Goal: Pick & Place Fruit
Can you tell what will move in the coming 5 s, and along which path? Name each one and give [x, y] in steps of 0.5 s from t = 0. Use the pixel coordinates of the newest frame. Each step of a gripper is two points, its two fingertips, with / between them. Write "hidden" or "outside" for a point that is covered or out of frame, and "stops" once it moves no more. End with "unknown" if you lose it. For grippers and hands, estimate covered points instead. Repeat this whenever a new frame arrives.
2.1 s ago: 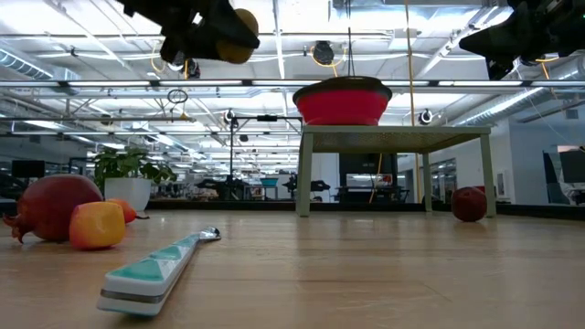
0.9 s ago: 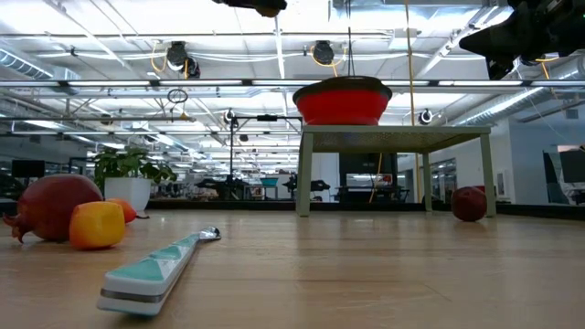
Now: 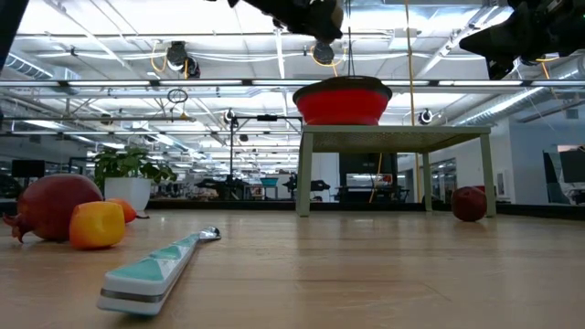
yellow-brown round fruit: [328, 18] [333, 47] [332, 62] [330, 73] [331, 77] [332, 81] hidden hidden hidden hidden hidden
robot's left gripper: [330, 34]/[341, 36] [333, 62]/[344, 61] [329, 84]/[340, 82] [327, 90]/[338, 86] [329, 98]/[340, 95] [329, 98]/[340, 95] [328, 99]/[342, 94] [312, 59]/[326, 54] [282, 25]/[298, 18] [261, 31]/[268, 26] [231, 22]/[231, 22]

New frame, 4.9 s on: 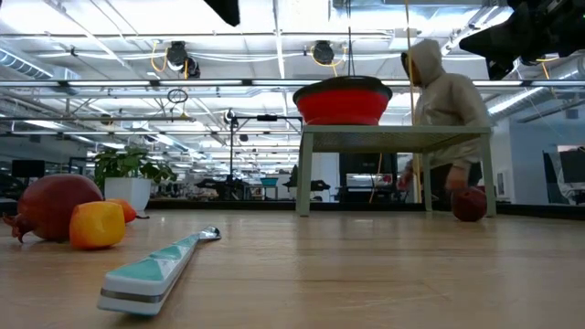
red pomegranate: [58, 208] [58, 208] [58, 208] [58, 208] [58, 208] [56, 208] [55, 208] [53, 208] [54, 196] [70, 136] [110, 93]
robot's left gripper: [235, 27]/[236, 26] [196, 25]/[197, 25] [158, 50]/[158, 50] [132, 64]/[137, 63] [63, 111]/[100, 114] [22, 168]/[78, 177] [9, 214]/[66, 224] [11, 217]/[64, 228] [31, 218]/[62, 224] [30, 160]/[60, 162] [109, 99]/[135, 93]

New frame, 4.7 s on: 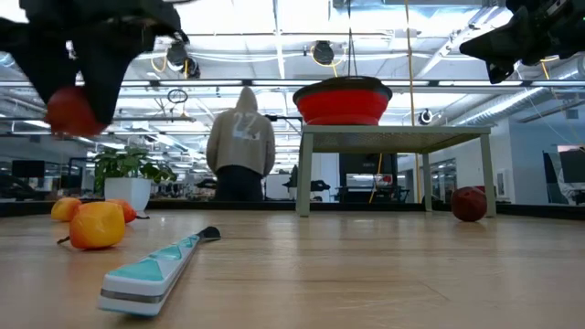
red pomegranate: [77, 112] [132, 80] [165, 55] [179, 37] [183, 35] [197, 33] [220, 54] [275, 23] [306, 0] hidden hidden
robot's left gripper: [66, 126]/[97, 124] [132, 91]/[157, 84] [167, 62]/[188, 55] [177, 46]/[197, 39] [181, 42]/[201, 32] [195, 51]/[215, 34] [212, 82]/[239, 63] [280, 39]/[298, 7] [315, 7]/outside outside outside

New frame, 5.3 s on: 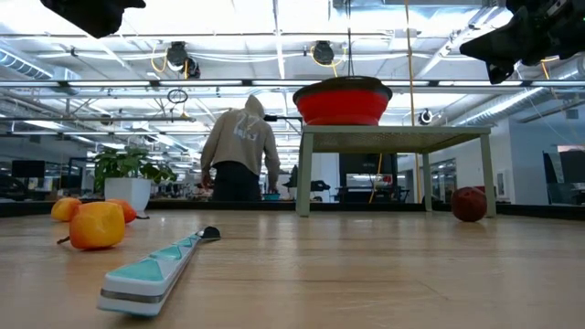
red pomegranate: hidden hidden hidden hidden [281, 21] [277, 33] [282, 35] [280, 29] [280, 28] [291, 38] [302, 49]
robot's left gripper: outside outside outside outside [291, 14]/outside [278, 56]/[288, 28] [284, 44]/[297, 31] [281, 33]/[293, 26] [278, 30]/[289, 22] [286, 28]/[295, 19] [304, 49]/[313, 39]

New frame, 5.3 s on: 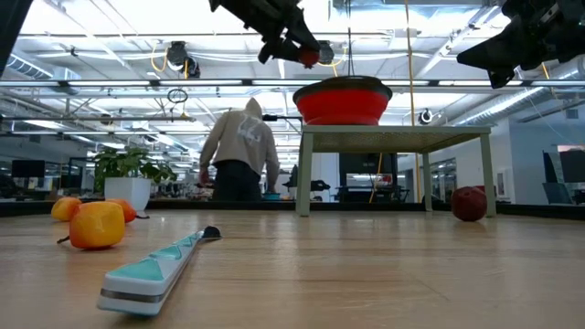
red pomegranate: [308, 55] [317, 83] hidden hidden hidden hidden hidden hidden hidden hidden hidden
robot's left gripper: [312, 63]/[321, 52] [321, 89]/[329, 78] [316, 93]/[325, 84] [314, 95]/[325, 85] [304, 64]/[316, 52] [277, 9]/outside outside outside [184, 28]/[225, 4] [174, 67]/[221, 52] [163, 86]/[209, 78]

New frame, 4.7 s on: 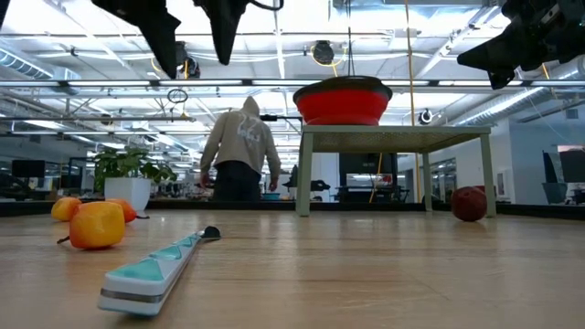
red-orange pear: [118, 212] [118, 212] [118, 212] [118, 212] [118, 212] [118, 212] [118, 212] [118, 212] [122, 205] [133, 189] [143, 173]
robot's left gripper: [165, 81]/[213, 69] [144, 86]/[187, 84] [141, 95]/[172, 99] [112, 133]/[138, 141] [98, 152]/[122, 158] [137, 164]/[148, 163] [142, 164]/[141, 163] [110, 200]/[108, 203] [103, 217]/[98, 223] [111, 220]/[109, 223] [107, 215]/[107, 216]

